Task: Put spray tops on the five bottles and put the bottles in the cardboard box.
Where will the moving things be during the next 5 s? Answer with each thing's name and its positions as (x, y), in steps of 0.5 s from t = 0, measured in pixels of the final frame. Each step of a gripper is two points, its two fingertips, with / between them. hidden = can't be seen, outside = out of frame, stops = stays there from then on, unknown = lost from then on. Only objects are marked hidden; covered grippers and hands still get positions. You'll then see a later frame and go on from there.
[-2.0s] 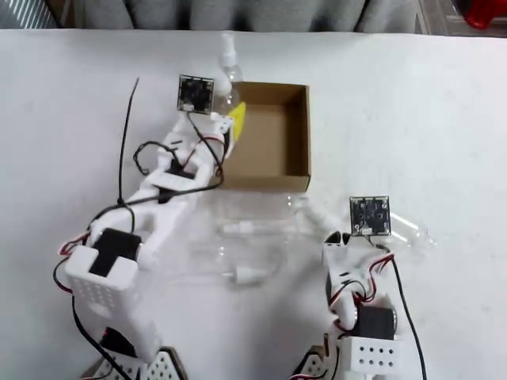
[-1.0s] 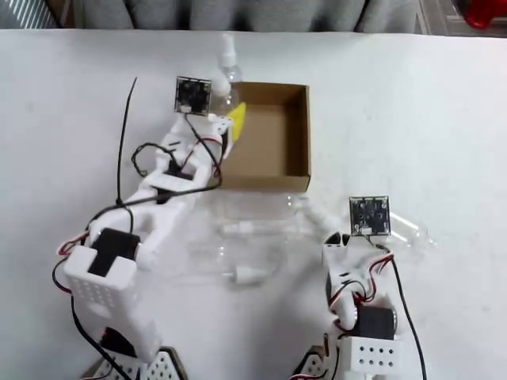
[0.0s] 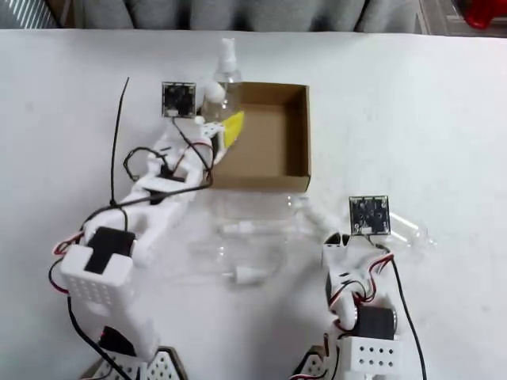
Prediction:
left gripper: (200, 104)/(243, 112) (198, 106)/(242, 112) (199, 119)/(242, 132) (195, 142)/(240, 161) (176, 198)/(217, 215) (144, 236)/(180, 246) (111, 253)/(145, 256) (105, 253)/(138, 251) stops
right gripper: (338, 232)/(345, 234) (338, 232)/(345, 234) (338, 232)/(345, 234) (338, 232)/(345, 234) (338, 232)/(345, 234) (338, 232)/(345, 234) (337, 233)/(344, 234) (327, 238)/(334, 235) (316, 243)/(323, 239) (309, 250)/(315, 245) (268, 263)/(274, 258)

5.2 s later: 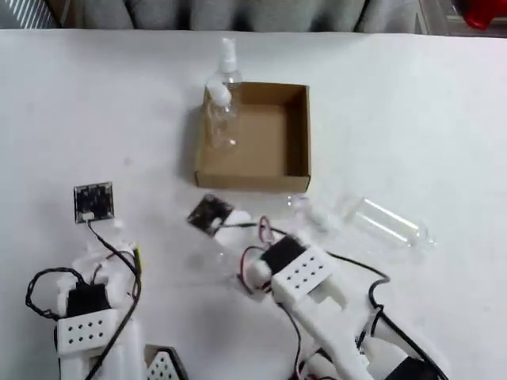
clear plastic bottle: (238, 255) (238, 255) (232, 253) (215, 252) (203, 256) (203, 258) (202, 259) (202, 260) (202, 260) (203, 259) (206, 252)
white spray top with tube: (236, 275) (236, 275) (236, 275) (236, 280) (237, 286) stops
left gripper: (105, 253)/(138, 250) (105, 253)/(138, 250) (105, 253)/(138, 250) (105, 253)/(138, 250) (105, 251)/(138, 249) (105, 248)/(140, 248) (105, 245)/(142, 246) (119, 243)/(157, 249) (136, 252)/(173, 261) (141, 254)/(176, 259) (141, 247)/(175, 244)
right gripper: (249, 270)/(254, 264) (275, 254)/(281, 249) (282, 245)/(288, 240) (255, 254)/(261, 249) (239, 265)/(245, 260) (248, 260)/(254, 255) (256, 256)/(262, 251) (257, 255)/(263, 251) (257, 256)/(263, 251) (257, 256)/(263, 251) (263, 253)/(269, 249)

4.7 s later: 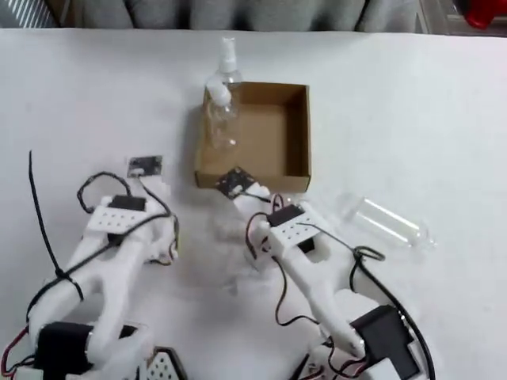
clear plastic bottle: (204, 258) (208, 248) (210, 242) (202, 238) (196, 235) (194, 234) (181, 235) stops
left gripper: (139, 252)/(173, 253) (142, 244)/(175, 239) (145, 243)/(178, 237) (149, 243)/(182, 238) (146, 236)/(181, 229) (138, 222)/(175, 212) (148, 212)/(186, 204) (152, 208)/(196, 195) (154, 215)/(199, 206) (156, 222)/(199, 221) (158, 227)/(201, 228)
right gripper: (257, 256)/(263, 251) (267, 252)/(273, 247) (271, 244)/(278, 240) (246, 256)/(252, 251) (231, 269)/(237, 262) (235, 270)/(242, 262) stops

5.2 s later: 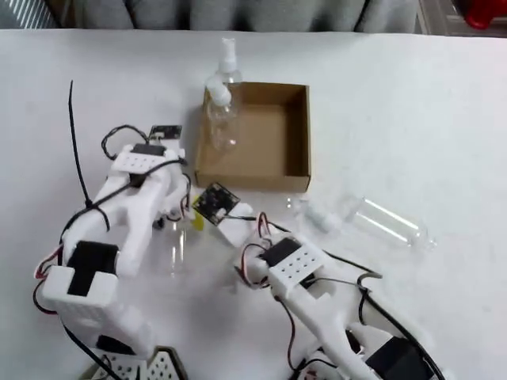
clear plastic bottle: (177, 234) (173, 231) (146, 203) (125, 202) (122, 203) (123, 203) (124, 203) (124, 202) (122, 200) (117, 197) (152, 188)
white spray top with tube: hidden hidden hidden hidden hidden hidden (244, 233) (242, 227) (251, 215) (268, 199) (302, 132)
left gripper: (158, 228)/(201, 230) (158, 225)/(196, 226) (131, 195)/(170, 191) (112, 194)/(151, 186) (109, 195)/(148, 185) (109, 195)/(148, 185) (109, 195)/(148, 185) (109, 195)/(148, 185) (105, 190)/(146, 181) (99, 182)/(143, 174) (137, 171)/(181, 169)
right gripper: (237, 268)/(244, 260) (237, 268)/(244, 260) (237, 268)/(244, 260) (235, 254)/(252, 231) (227, 247)/(247, 218) (227, 246)/(246, 218) (230, 248)/(247, 220) (230, 239)/(243, 220) (237, 214)/(251, 199) (250, 179)/(269, 166) (283, 112)/(318, 102)

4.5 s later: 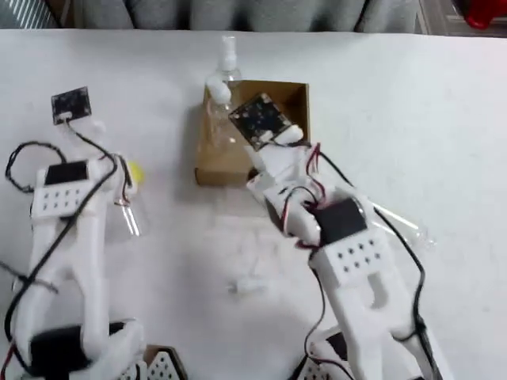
clear plastic bottle: (117, 197) (152, 188) (187, 179) (214, 182) (217, 188) (216, 189) (215, 190) (211, 190) (205, 194) (207, 197) (208, 198)
white spray top with tube: (268, 199) (302, 132) (336, 64) (306, 15) (260, 82) (232, 128) (212, 118) (201, 113) (198, 103) (204, 85) (204, 82)
left gripper: (99, 182)/(143, 174) (137, 171)/(181, 169) (175, 160)/(220, 163) (201, 160)/(250, 170) (203, 166)/(253, 177) (202, 170)/(252, 181) (201, 173)/(250, 183) (196, 172)/(244, 182) (192, 171)/(234, 189) (196, 170)/(235, 194) (196, 170)/(236, 195)
right gripper: (250, 179)/(269, 166) (283, 112)/(318, 102) (316, 44)/(367, 38) (278, 1)/(335, 0) (226, 78)/(281, 60) (199, 128)/(250, 98) (184, 116)/(228, 87) (173, 109)/(211, 83) (173, 98)/(208, 75) (179, 79)/(217, 60) (180, 77)/(217, 59)

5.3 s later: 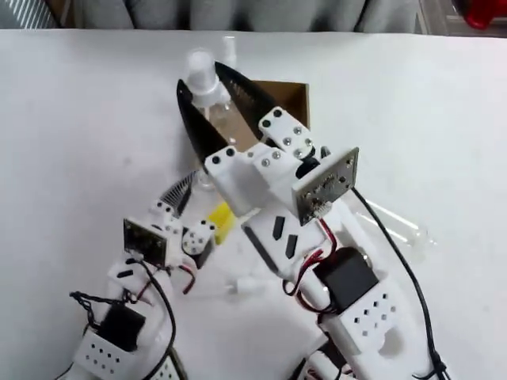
white spray top with tube: (204, 82) (181, 113) (185, 135) (183, 143) (187, 145) (192, 144) (199, 139) (207, 131) (211, 139) (215, 154) (208, 157)
right gripper: (180, 79)/(215, 62) (156, 108)/(185, 85) (162, 127)/(185, 105) (164, 141)/(184, 120) (168, 144)/(189, 123) (172, 144)/(195, 123) (179, 137)/(205, 120) (186, 126)/(217, 113) (191, 135)/(221, 126) (196, 149)/(225, 140) (189, 155)/(218, 145)

